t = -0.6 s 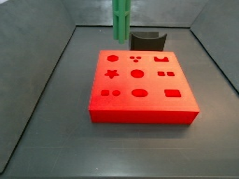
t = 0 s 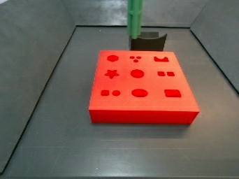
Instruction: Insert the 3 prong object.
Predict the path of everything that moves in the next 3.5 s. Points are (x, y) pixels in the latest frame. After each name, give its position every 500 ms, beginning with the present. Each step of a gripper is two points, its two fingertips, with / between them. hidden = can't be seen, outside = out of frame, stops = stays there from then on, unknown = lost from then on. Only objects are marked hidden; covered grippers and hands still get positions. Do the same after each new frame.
green three-prong peg: (135, 2) (138, 8) (141, 14) (140, 21) (138, 27) (138, 31) (138, 34) (138, 37)
gripper: outside outside outside (149, 6)/(133, 6) (146, 13)/(131, 13) (145, 15)/(130, 15) (146, 16)/(131, 16) (147, 21)/(132, 21)

